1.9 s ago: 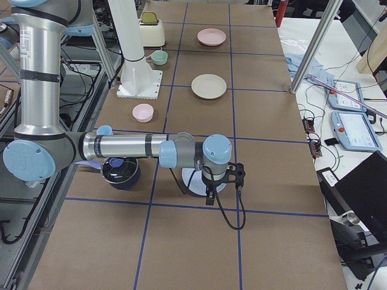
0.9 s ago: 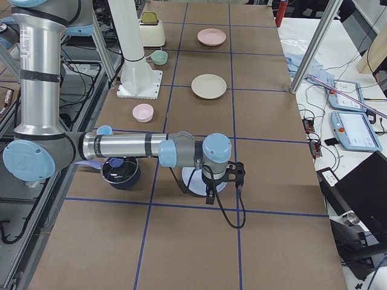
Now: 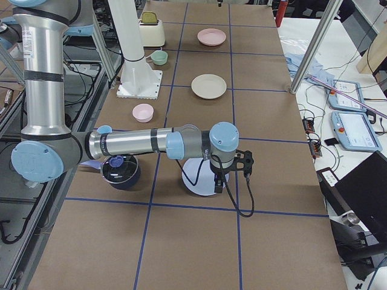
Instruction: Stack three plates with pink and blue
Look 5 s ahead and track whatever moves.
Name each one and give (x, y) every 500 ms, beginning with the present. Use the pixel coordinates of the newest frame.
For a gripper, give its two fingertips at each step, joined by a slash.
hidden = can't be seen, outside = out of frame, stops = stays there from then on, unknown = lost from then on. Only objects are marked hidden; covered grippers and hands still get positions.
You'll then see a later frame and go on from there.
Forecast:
pink plate: (212, 37) (212, 37) (212, 37) (212, 37) (212, 37) (211, 37) (210, 37) (212, 34) (215, 30) (218, 28) (223, 27)
robot's left gripper: (220, 6)/(218, 10) (213, 17)/(213, 20) (210, 24)/(210, 28) (208, 28)/(208, 32) (208, 29)/(208, 32) (208, 31)/(208, 33) (208, 33)/(208, 34) (208, 32)/(208, 32) (208, 26)/(208, 26) (214, 24)/(214, 24) (217, 25)/(217, 25)
robot's right gripper: (220, 168)/(218, 188) (220, 168)/(219, 189) (218, 168)/(218, 188) (217, 171)/(217, 190) (219, 175)/(219, 194) (218, 176)/(218, 194) (218, 175)/(218, 194) (218, 178)/(217, 197) (218, 180)/(217, 199) (214, 183)/(214, 201) (210, 191)/(210, 202)

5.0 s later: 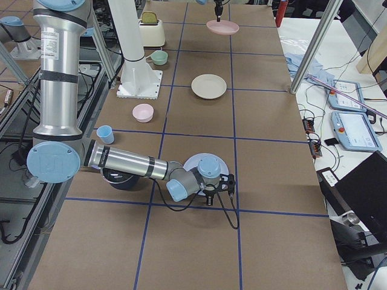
pink plate: (223, 27) (224, 47) (223, 63) (216, 74) (213, 80) (211, 82) (209, 85) stops
blue plate: (205, 175) (210, 171) (215, 164) (223, 148) (228, 134) (233, 123) (238, 112) (230, 98) (221, 90) (211, 84) (208, 81)
robot's left gripper: (217, 25)/(217, 25) (219, 41)/(219, 41) (215, 59)/(215, 59) (209, 69)/(209, 69) (203, 73)/(204, 74) (202, 67)/(207, 69) (209, 49)/(212, 52) (219, 34)/(219, 38) (221, 27)/(220, 32) stops
robot's right gripper: (210, 191)/(210, 202) (209, 192)/(209, 195) (216, 180)/(216, 181) (223, 167)/(223, 168) (227, 160)/(226, 161) (232, 149)/(232, 150) (236, 133)/(236, 134) (228, 115)/(228, 116) (218, 99)/(218, 100) (207, 97)/(207, 97) (203, 95)/(203, 96)

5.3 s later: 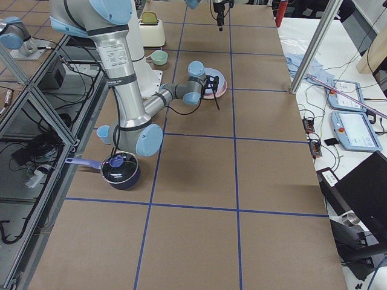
robot's left gripper: (221, 27)/(220, 33) (221, 28)/(220, 34) (222, 26)/(219, 32) (229, 10)/(225, 17) outside/(226, 1) outside/(220, 2) outside/(217, 3) outside/(214, 5) outside/(213, 2) outside outside
robot's right gripper: (204, 94)/(204, 94) (212, 90)/(210, 98) (222, 100)/(219, 113) (222, 134)/(225, 149) (218, 169)/(223, 186) (213, 184)/(218, 203) (210, 179)/(212, 198) (204, 177)/(203, 198) stops

